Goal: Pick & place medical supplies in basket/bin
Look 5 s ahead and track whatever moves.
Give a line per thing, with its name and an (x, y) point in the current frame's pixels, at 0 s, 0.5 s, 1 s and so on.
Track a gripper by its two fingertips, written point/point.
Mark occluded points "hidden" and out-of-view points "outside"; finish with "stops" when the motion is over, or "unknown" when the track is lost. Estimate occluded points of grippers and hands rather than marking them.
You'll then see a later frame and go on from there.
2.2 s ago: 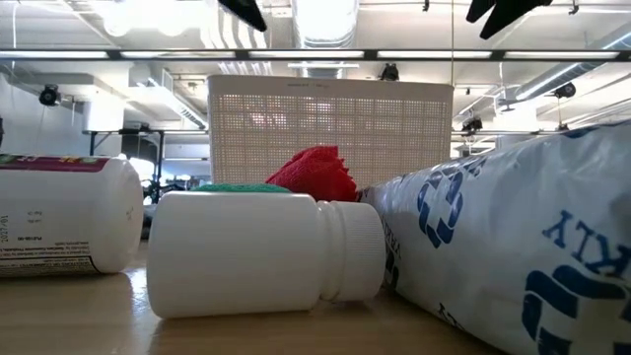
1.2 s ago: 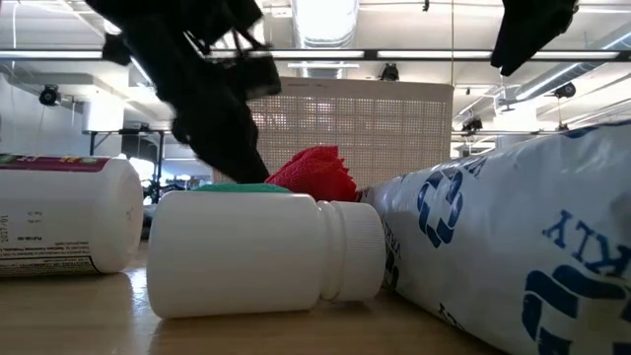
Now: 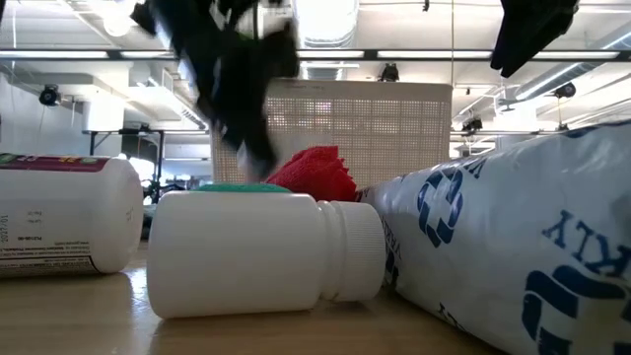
white bottle with maroon label: (65, 214) (65, 214) (65, 214) (65, 214) (65, 214) (65, 214) (67, 214) (67, 201) hidden (292, 34) hidden
robot's left gripper: (278, 173)/(279, 165) outside (300, 46)/(310, 49) (167, 34)/outside (26, 127)/outside (31, 166)/outside (31, 226)/outside (36, 234)/outside outside (302, 43)/(318, 32) (299, 71)/(314, 63)
robot's right gripper: (493, 69)/(503, 76) (491, 65)/(501, 73) (491, 64)/(502, 74) (489, 79)/(499, 85) (479, 73)/(488, 82) (478, 79)/(489, 85) (476, 80)/(487, 86) (478, 81)/(487, 86) (468, 77)/(481, 79) (478, 77)/(491, 86) (514, 76)/(524, 92)

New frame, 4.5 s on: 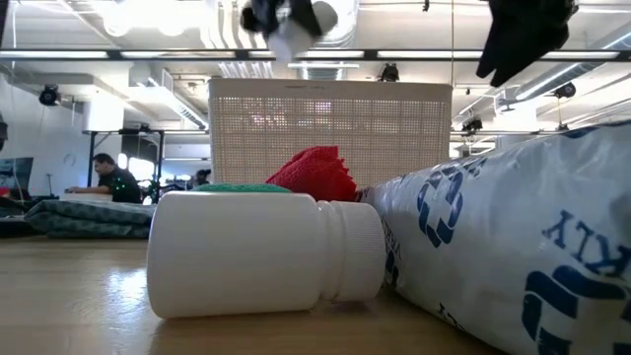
green bandage roll: (242, 236) (242, 236) (242, 236) (242, 236) (242, 236) (242, 236) (242, 236) (237, 236) (221, 237) (216, 237) (199, 238)
red bandage roll: (311, 185) (311, 185) (311, 185) (311, 185) (311, 185) (311, 185) (311, 185) (308, 185) (298, 182) (296, 182) (286, 177)
robot's left gripper: (302, 43)/(318, 32) (299, 71)/(314, 63) (296, 75)/(312, 69) (281, 8)/outside (228, 20)/outside (183, 83)/(196, 9) (181, 90)/(193, 18) (183, 89)/(196, 17) (226, 87)/(247, 24) (276, 138)/(311, 91) (364, 221)/(416, 183)
robot's right gripper: (478, 77)/(491, 86) (514, 76)/(524, 92) (522, 76)/(530, 94) (623, 40)/(609, 87) outside/(507, 78) (607, 131)/(616, 147) outside (564, 179)/(621, 216) (460, 66)/(484, 128) (542, 178)/(593, 213) (516, 188)/(564, 238)

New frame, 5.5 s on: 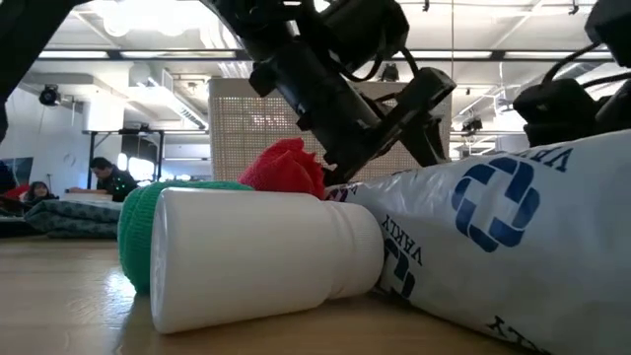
green bandage roll: (191, 238) (191, 238) (175, 238) (148, 239) stops
red bandage roll: (282, 177) (282, 177) (272, 176) (255, 174) stops
robot's left gripper: (394, 246)/(450, 211) (400, 258)/(452, 225) (405, 255)/(455, 221) (405, 252)/(454, 219) (411, 254)/(461, 218) (408, 243)/(457, 204) (442, 150)/(483, 98) (451, 196)/(496, 152) (442, 221)/(488, 180) (449, 170)/(492, 125) (364, 189)/(405, 163)
robot's right gripper: (518, 204)/(562, 245) (512, 194)/(547, 243) (526, 174)/(559, 227) (518, 107)/(542, 172) (580, 181)/(624, 209) (549, 188)/(582, 206) (580, 217)/(586, 220) (553, 231)/(554, 231) (552, 230)/(552, 231) (559, 230)/(559, 230) (543, 185)/(550, 194)

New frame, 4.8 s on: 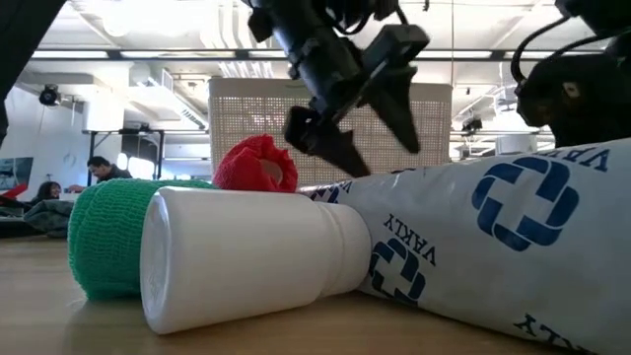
plain white pill bottle: (250, 256) (250, 256) (250, 256) (249, 256) (249, 256) (247, 256) (247, 256) (247, 256) (247, 256) (218, 256) (131, 260)
green bandage roll: (148, 239) (148, 239) (148, 239) (143, 239) (144, 239) (145, 239) (145, 239) (145, 239) (145, 239) (123, 239) (80, 237)
red bandage roll: (255, 174) (255, 174) (255, 174) (253, 174) (253, 174) (253, 174) (253, 174) (253, 174) (253, 174) (237, 172) (192, 168)
white Vakly wrapped roll: (483, 246) (483, 246) (483, 246) (484, 248) (483, 247) (482, 247) (482, 247) (482, 247) (482, 247) (473, 246) (448, 237)
robot's left gripper: (372, 176)/(412, 149) (370, 199)/(412, 171) (341, 236)/(386, 214) (348, 239)/(392, 214) (350, 240)/(394, 212) (346, 240)/(389, 218) (348, 240)/(391, 217) (398, 204)/(445, 163) (389, 244)/(440, 206) (394, 239)/(441, 203) (385, 242)/(432, 209)
robot's right gripper: (551, 201)/(553, 202) (519, 188)/(542, 208) (491, 214)/(522, 246) (463, 208)/(489, 240) (420, 118)/(437, 157) (432, 108)/(448, 142) (484, 115)/(502, 142) (539, 176)/(566, 212) (558, 210)/(587, 252) (531, 170)/(550, 216) (513, 151)/(532, 192)

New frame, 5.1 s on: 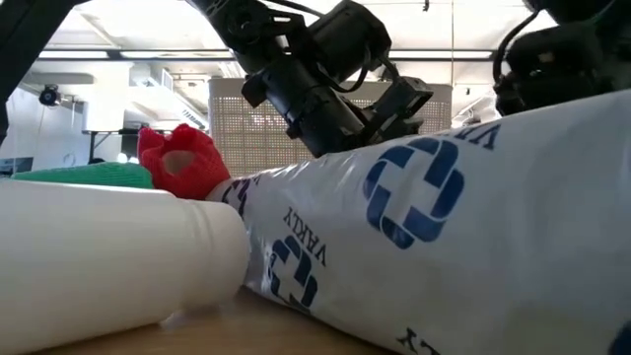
plain white pill bottle: (111, 261) (104, 260) (100, 258) stops
robot's left gripper: (383, 245)/(430, 213) (376, 251)/(423, 220) (389, 245)/(435, 212) (376, 253)/(422, 223) (375, 250)/(421, 216) (379, 247)/(423, 217) (415, 196)/(455, 151) (419, 217)/(461, 176) (436, 227)/(480, 186) (433, 242)/(479, 204) (432, 243)/(477, 204)
robot's right gripper: (523, 167)/(543, 200) (528, 208)/(562, 249) (528, 223)/(558, 262) (490, 194)/(515, 235) (471, 129)/(492, 168) (449, 96)/(466, 139) (524, 146)/(558, 174) (576, 207)/(627, 238) (569, 228)/(613, 264) (543, 209)/(576, 248) (536, 187)/(566, 226)

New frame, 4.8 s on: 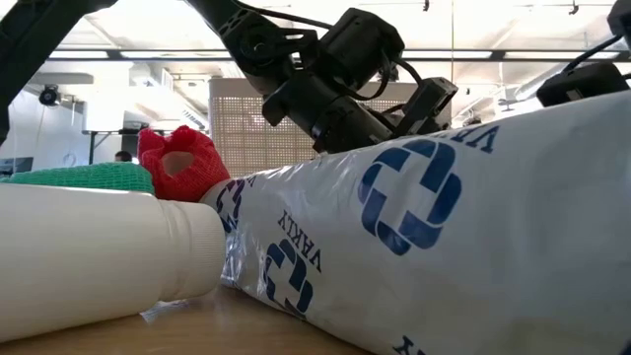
robot's left gripper: (431, 244)/(477, 205) (435, 241)/(480, 200) (438, 246)/(485, 199) (438, 248)/(486, 200) (436, 248)/(484, 205) (440, 245)/(488, 200) (471, 201)/(518, 151) (453, 246)/(502, 206) (450, 254)/(499, 215) (445, 247)/(494, 208) (388, 149)/(432, 110)
robot's right gripper: (536, 194)/(566, 234) (538, 164)/(566, 200) (525, 115)/(551, 156) (519, 88)/(542, 133) (505, 66)/(525, 116) (565, 143)/(601, 166) (583, 206)/(629, 233) (556, 205)/(596, 242) (522, 130)/(547, 174) (537, 169)/(564, 205) (517, 102)/(532, 135)

